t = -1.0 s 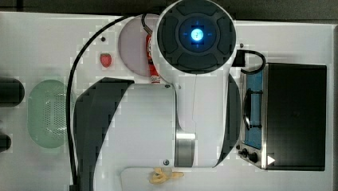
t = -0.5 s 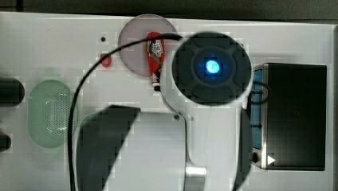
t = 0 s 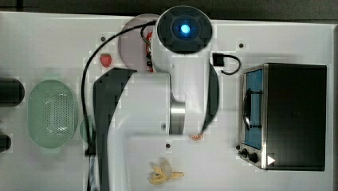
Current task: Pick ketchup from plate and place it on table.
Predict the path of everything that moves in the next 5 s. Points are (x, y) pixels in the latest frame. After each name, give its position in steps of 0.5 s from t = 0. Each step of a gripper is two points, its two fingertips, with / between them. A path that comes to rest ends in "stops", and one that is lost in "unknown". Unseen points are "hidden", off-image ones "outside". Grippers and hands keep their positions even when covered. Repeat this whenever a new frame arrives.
red ketchup bottle: (155, 57) hidden hidden hidden (155, 52) (155, 51) hidden hidden (177, 71) (182, 93) (183, 105)
gripper: (183, 90)/(160, 69) (176, 81)/(152, 70) (175, 71)/(152, 66) (173, 66)/(152, 63) (167, 59)/(147, 57) (163, 54)/(149, 53) (168, 58)/(152, 57) (180, 57)/(160, 52) (187, 87)/(168, 78) (186, 110)/(172, 100) (187, 126)/(171, 114)

